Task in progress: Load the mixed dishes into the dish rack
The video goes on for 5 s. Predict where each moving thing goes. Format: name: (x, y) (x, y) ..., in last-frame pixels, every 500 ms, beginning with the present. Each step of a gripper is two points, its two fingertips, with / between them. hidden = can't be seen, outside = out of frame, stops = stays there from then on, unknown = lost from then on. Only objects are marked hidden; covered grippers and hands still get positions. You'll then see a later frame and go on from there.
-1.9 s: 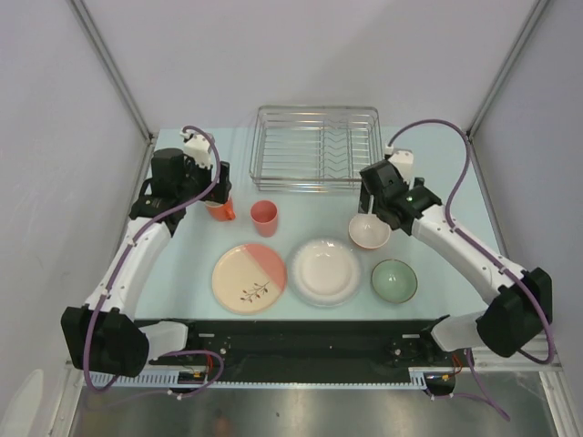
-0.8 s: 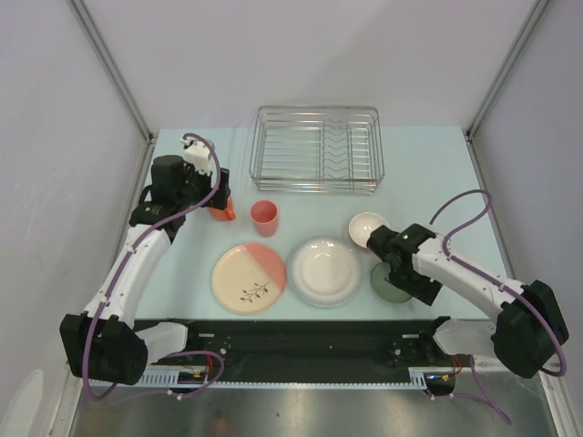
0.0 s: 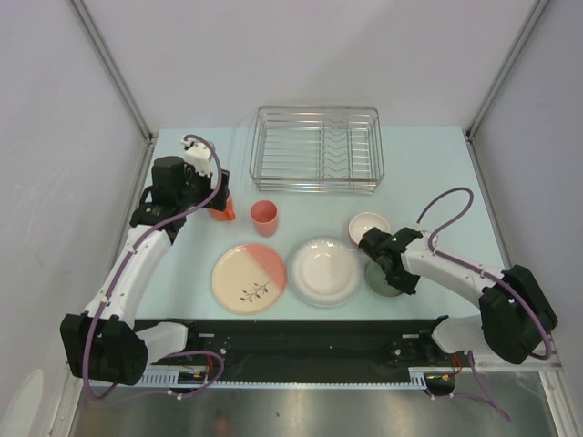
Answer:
green bowl: (387, 275) (377, 247) (368, 215) (362, 176) (355, 137) (365, 122) (366, 133) (364, 137) stops
robot's left gripper: (196, 183)/(227, 192) (195, 182)/(226, 191) (194, 185)/(225, 194) (189, 187)/(220, 194) (193, 191)/(223, 198) stops
robot's right gripper: (406, 289)/(410, 291) (407, 279)/(407, 279) (386, 194)/(386, 194) (398, 148)/(398, 148) (372, 132)/(372, 132) (374, 119)/(374, 119) (375, 131)/(375, 131) (368, 137)/(378, 135) (369, 126)/(391, 125) (371, 167)/(400, 168) (356, 161)/(389, 154)

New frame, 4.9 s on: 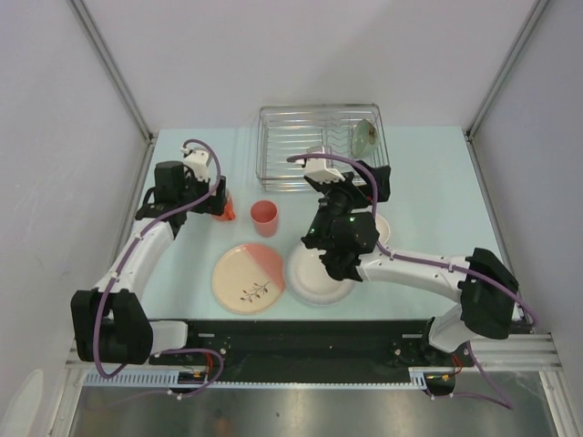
orange bowl with white interior: (369, 231) (369, 231) (369, 231) (369, 231) (371, 230) (374, 228) (377, 227) hidden hidden (373, 147) (374, 151)
robot's left gripper: (196, 194)/(225, 200) (191, 192)/(221, 198) (190, 197)/(220, 203) (190, 199)/(220, 205) (190, 199)/(219, 205) (189, 199)/(219, 205) (189, 201)/(219, 206) (190, 201)/(219, 207) (189, 202)/(219, 207) (185, 201)/(215, 206) (185, 201)/(214, 206)
robot's right gripper: (354, 171)/(387, 164) (369, 53)/(413, 54) (380, 211)/(413, 211) (374, 231)/(404, 241) (379, 233)/(402, 244) (378, 244)/(390, 249) (395, 235)/(396, 235) (413, 169)/(413, 169) (401, 147)/(402, 147) (385, 151)/(386, 151) (390, 147)/(390, 147)

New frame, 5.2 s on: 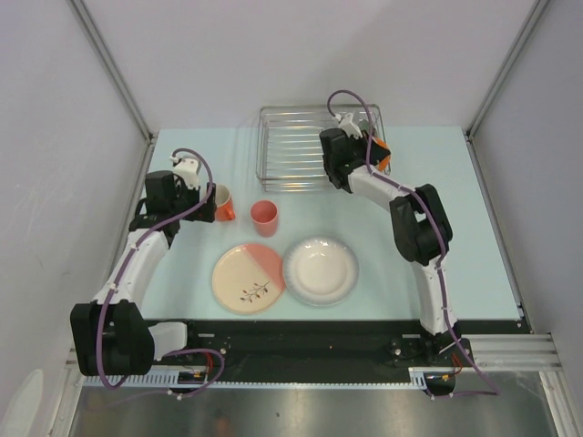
green bowl: (364, 137) (367, 139) hidden (371, 144) (377, 148) (401, 169) (407, 179) (407, 182) stops
orange bowl with white interior: (375, 153) (375, 166) (373, 172) (374, 176) (382, 179) (400, 205) (403, 212) (404, 215) stops
wire dish rack: (322, 148) (322, 150) (324, 153) (326, 154) (333, 158) (353, 175) (358, 182) (358, 184) stops
robot's left gripper: (185, 201)/(214, 206) (185, 202)/(214, 207) (188, 200)/(217, 205) (192, 183)/(221, 188) (215, 173)/(243, 182) (226, 174)/(253, 184) (253, 162)/(279, 175) (279, 156)/(303, 170) (276, 178)/(295, 190) (275, 188)/(292, 200) (266, 184)/(290, 201)
robot's right gripper: (388, 152)/(389, 152) (379, 169)/(390, 166) (387, 164)/(407, 166) (393, 183)/(413, 188) (405, 187)/(416, 192) (422, 216)/(430, 220) (419, 230)/(440, 241) (431, 220)/(451, 237) (438, 216)/(453, 232) (432, 209)/(449, 226) (360, 252)/(381, 258)

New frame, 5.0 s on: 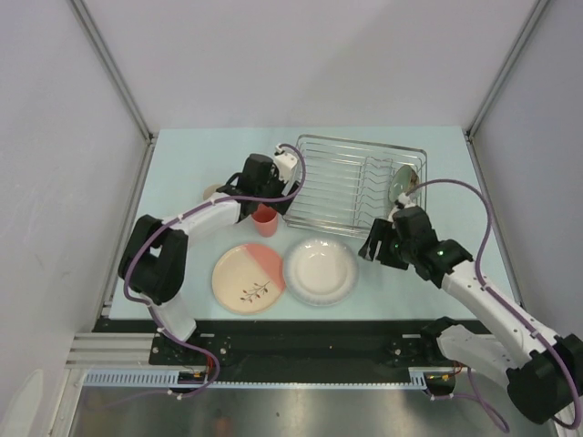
white deep plate: (321, 270) (321, 270) (321, 270) (324, 274) (325, 282) (322, 277) (327, 238) (345, 184) (350, 152) (362, 129) (367, 139)
robot's left gripper: (266, 184)/(290, 201) (265, 181)/(288, 198) (262, 179)/(287, 196) (260, 179)/(284, 196) (257, 177)/(282, 194) (254, 179)/(279, 196) (252, 178)/(277, 195) (241, 175)/(268, 190) (238, 180)/(265, 195) (258, 166)/(283, 179) (269, 167)/(293, 180)
robot's right gripper: (360, 252)/(381, 258) (345, 274)/(365, 277) (344, 268)/(356, 270) (347, 270)/(353, 272) (353, 280)/(358, 280) (345, 261)/(345, 261) (347, 229)/(347, 229) (366, 180)/(366, 180) (356, 149)/(356, 149) (363, 125)/(363, 125) (368, 145)/(368, 145)

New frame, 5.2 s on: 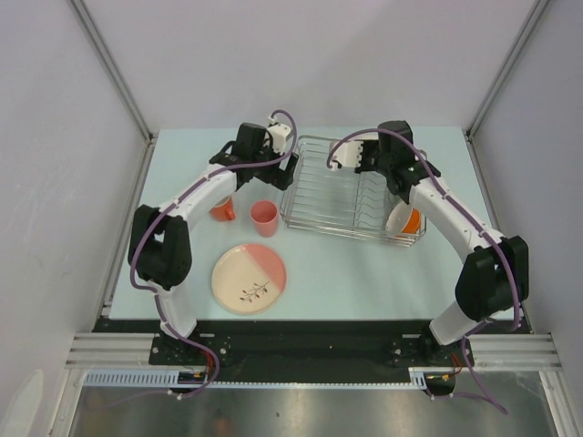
white deep plate: (368, 145) (371, 146) (375, 140) (381, 133) (387, 135) (387, 141) (387, 145) (384, 149) (379, 151) stops
robot's right gripper: (372, 144)/(372, 144) (374, 144)/(374, 144) (375, 141)/(375, 141) (386, 122)/(386, 122) (389, 136)/(389, 136) (388, 139)/(388, 139) (389, 145)/(389, 145) (385, 149)/(385, 149) (373, 153)/(374, 150) (370, 157)/(375, 146) (371, 146)/(379, 135)

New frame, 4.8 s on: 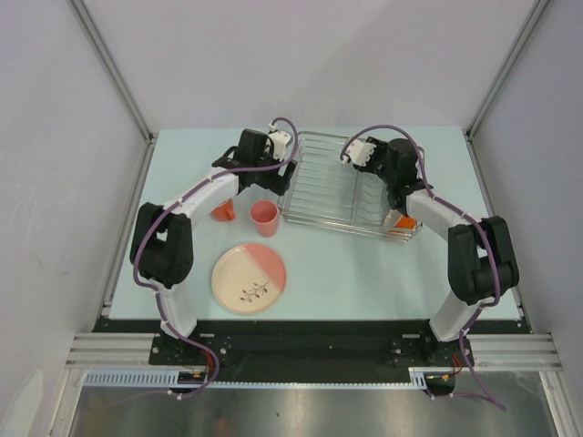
robot's left gripper: (266, 174)/(288, 187) (264, 180)/(287, 193) (264, 183)/(287, 195) (264, 181)/(286, 194) (264, 181)/(286, 194) (262, 181)/(285, 194) (238, 161)/(265, 180) (197, 230)/(221, 249) (204, 261)/(222, 280) (209, 267)/(226, 283) (221, 263)/(231, 272)
robot's right gripper: (372, 153)/(378, 141) (375, 136)/(383, 126) (378, 130)/(385, 123) (377, 128)/(386, 119) (373, 139)/(386, 127) (359, 137)/(384, 116) (339, 150)/(374, 138) (298, 244)/(318, 240) (283, 265)/(301, 259) (285, 278)/(300, 271) (282, 281)/(296, 275)

